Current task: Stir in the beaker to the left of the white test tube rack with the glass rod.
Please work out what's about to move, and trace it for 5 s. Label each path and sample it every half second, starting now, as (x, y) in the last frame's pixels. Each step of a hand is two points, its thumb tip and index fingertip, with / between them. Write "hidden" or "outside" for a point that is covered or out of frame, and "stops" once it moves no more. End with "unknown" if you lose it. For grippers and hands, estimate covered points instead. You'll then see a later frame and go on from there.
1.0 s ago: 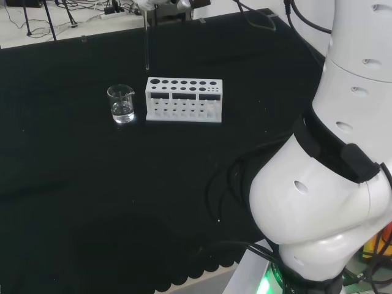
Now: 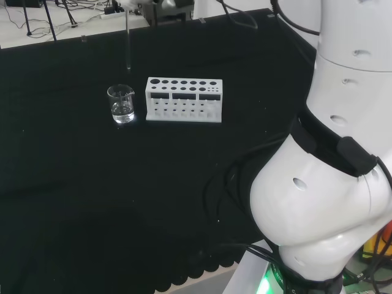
glass rod: (128, 36) (119, 50) (117, 61) (117, 72) (115, 80) (118, 75) (126, 75) (113, 78) (114, 77) (116, 76) (112, 77)
five-fingered robot hand: (129, 8)/(123, 5) (120, 22)/(112, 18) (117, 34)/(110, 30) (117, 46)/(110, 42) (115, 55)/(107, 51) (118, 49)/(110, 45) (125, 49)/(118, 45) (112, 53)/(104, 49) (112, 52)/(105, 48) (114, 50)/(106, 46) (109, 52)/(102, 47)

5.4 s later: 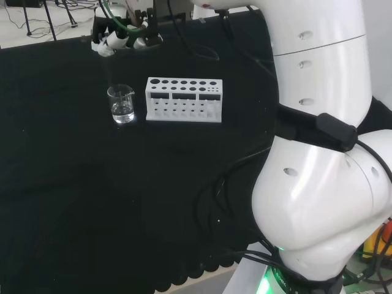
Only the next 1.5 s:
glass rod: (110, 78) (117, 79) (117, 80) (111, 80)
five-fingered robot hand: (106, 53)/(99, 48) (115, 55)/(107, 50) (115, 55)/(108, 51) (108, 55)/(101, 51)

